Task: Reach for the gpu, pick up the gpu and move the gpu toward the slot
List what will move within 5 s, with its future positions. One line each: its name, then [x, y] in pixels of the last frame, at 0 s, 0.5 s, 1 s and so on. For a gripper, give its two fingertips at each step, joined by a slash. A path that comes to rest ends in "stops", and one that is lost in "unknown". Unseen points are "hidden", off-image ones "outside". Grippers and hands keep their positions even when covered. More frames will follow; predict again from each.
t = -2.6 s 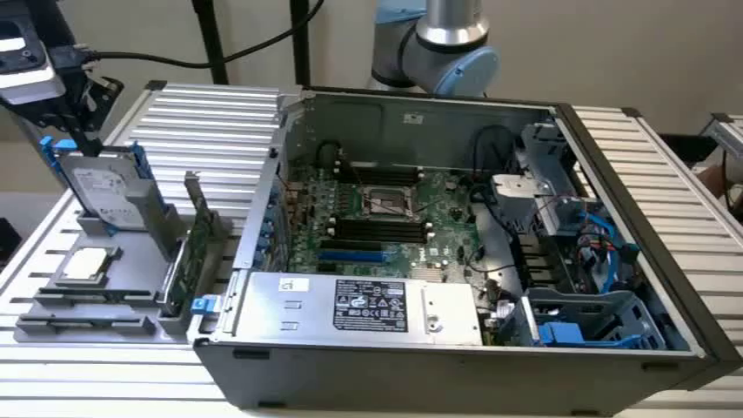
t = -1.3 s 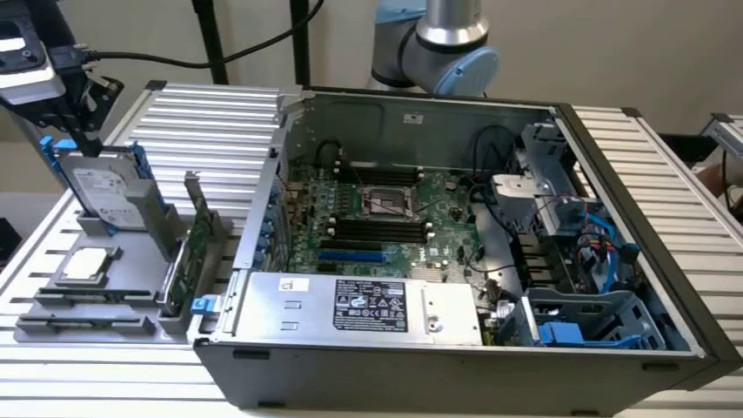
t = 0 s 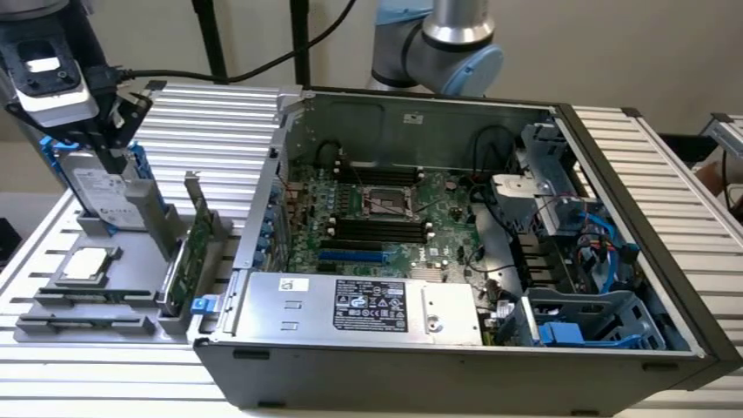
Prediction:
black two-finger gripper: [113, 173]/[121, 172] [125, 180]/[133, 179] [136, 189]/[144, 188] [145, 196]/[153, 195] [153, 202]/[161, 201] [155, 205]/[163, 203] [156, 206]/[164, 204] [156, 206]/[164, 204] [148, 206]/[169, 205] [143, 207]/[175, 207] [146, 213]/[178, 212]

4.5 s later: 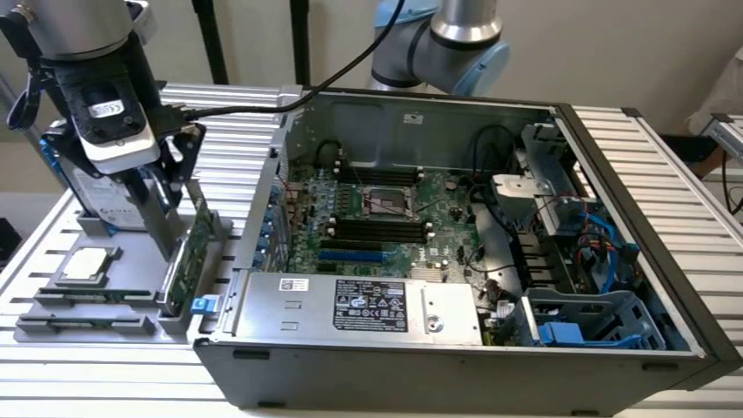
black two-finger gripper: [143, 207]/[175, 207] [146, 213]/[178, 212] [150, 220]/[182, 219] [154, 226]/[185, 225] [158, 232]/[189, 231] [161, 237]/[192, 236] [164, 241]/[194, 240] [167, 245]/[196, 244] [168, 250]/[197, 248] [170, 254]/[199, 253] [171, 257]/[200, 256]

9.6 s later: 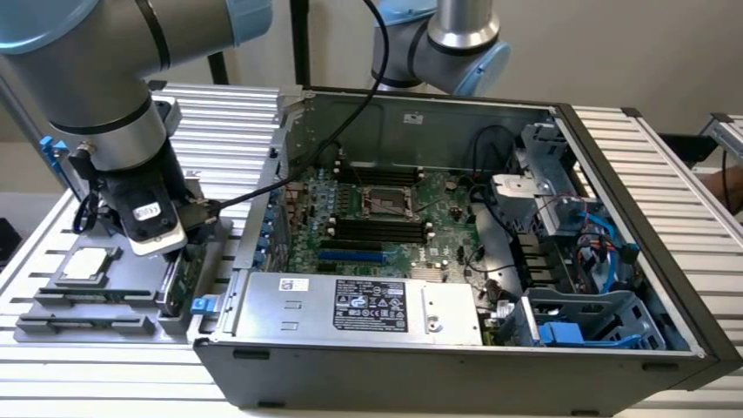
green graphics card: [188, 259] [186, 257] [184, 254] [182, 252] [180, 250] [171, 239] [165, 231] [159, 223] [153, 215] [168, 207] [183, 199]
black two-finger gripper: [181, 262]/[193, 262] [179, 259]/[191, 259] [177, 255]/[189, 255] [175, 252]/[187, 252] [173, 248]/[186, 248] [163, 233]/[176, 233] [155, 223]/[170, 223] [148, 212]/[164, 212] [142, 201]/[159, 201] [156, 190]/[175, 190] [171, 179]/[190, 179]

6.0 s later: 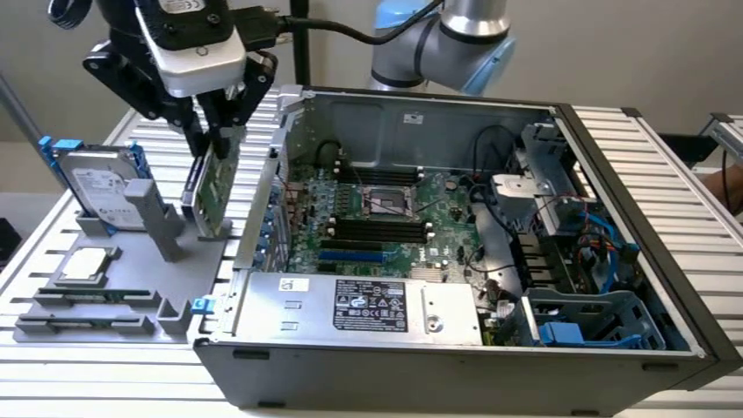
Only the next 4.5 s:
green graphics card: [214, 182] [237, 182] [258, 182] [281, 182] [304, 182] [329, 182] [356, 178] [374, 173] [390, 169] [403, 164]
black two-finger gripper: [201, 157]/[222, 157] [227, 157]/[248, 157] [250, 157]/[271, 157] [273, 158]/[294, 158] [296, 159]/[317, 159] [321, 159]/[342, 159] [348, 158]/[367, 158] [367, 154]/[386, 155] [383, 150]/[402, 151] [395, 147]/[413, 148]

